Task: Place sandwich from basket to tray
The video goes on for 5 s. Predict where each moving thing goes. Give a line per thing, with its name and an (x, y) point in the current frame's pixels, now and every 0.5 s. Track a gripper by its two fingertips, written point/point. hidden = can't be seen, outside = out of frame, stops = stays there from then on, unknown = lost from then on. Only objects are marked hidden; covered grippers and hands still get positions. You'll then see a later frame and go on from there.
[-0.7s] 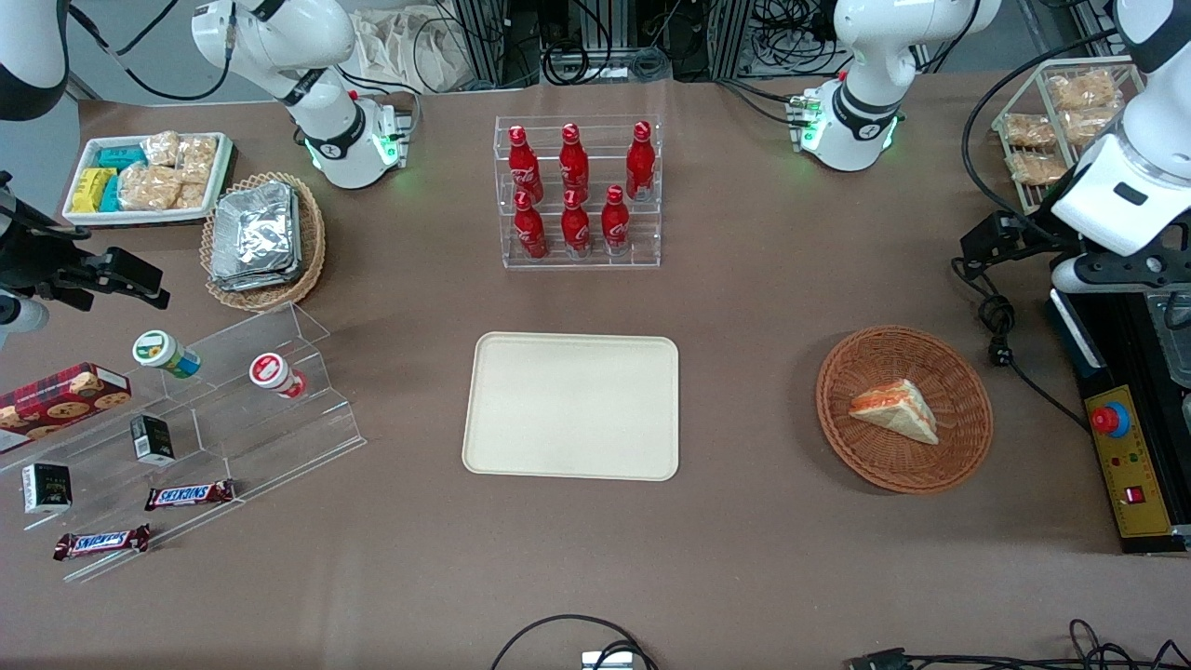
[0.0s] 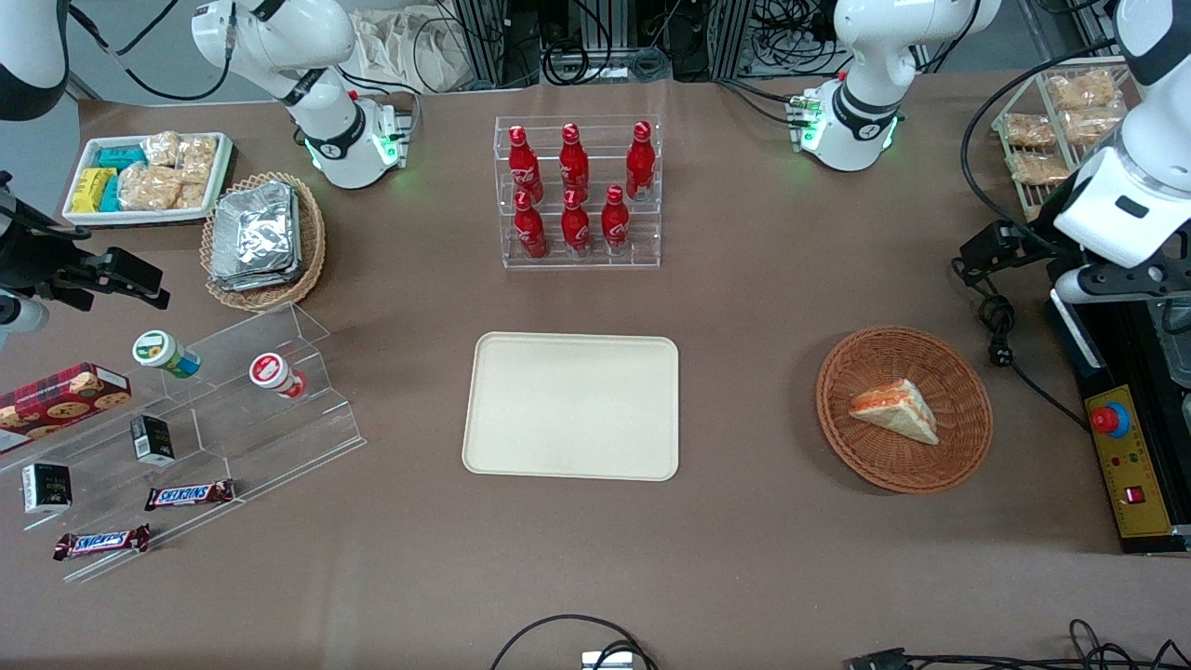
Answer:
triangular sandwich: (895, 409) (895, 409) (895, 409) (895, 409) (895, 409) (895, 409) (895, 409) (903, 400) (913, 390) (911, 371) (842, 348)
gripper: (969, 281)/(1046, 275) (975, 327)/(1025, 288) (973, 381)/(1001, 326) (936, 413)/(955, 362) (925, 428)/(937, 377) (908, 425)/(919, 376) (891, 422)/(899, 381) (892, 412)/(895, 396) (913, 393)/(916, 384) (922, 349)/(930, 341) (841, 318)/(852, 314)

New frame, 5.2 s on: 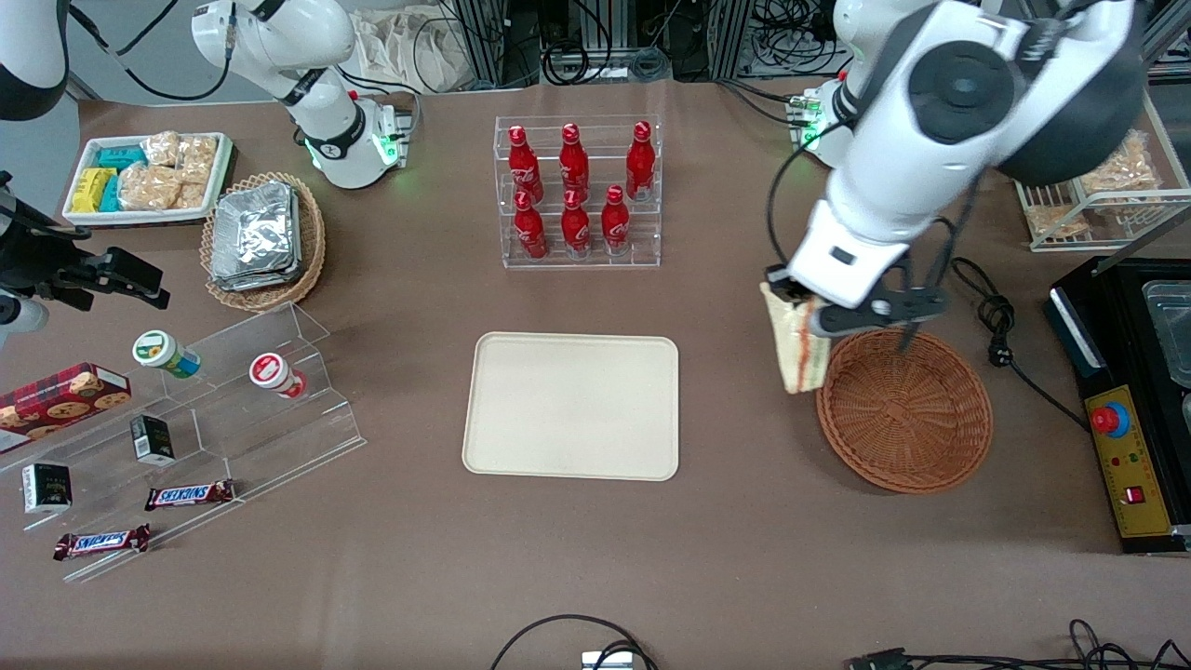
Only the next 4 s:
triangular sandwich: (796, 339) (695, 382) (644, 404) (633, 409) stops
gripper: (794, 304)/(805, 302) (687, 339)/(698, 339) (637, 367)/(647, 367) (634, 385)/(642, 385) (611, 392)/(647, 393) (611, 396)/(662, 396) (652, 397)/(713, 391) (779, 391)/(847, 382) (880, 360)/(952, 352)

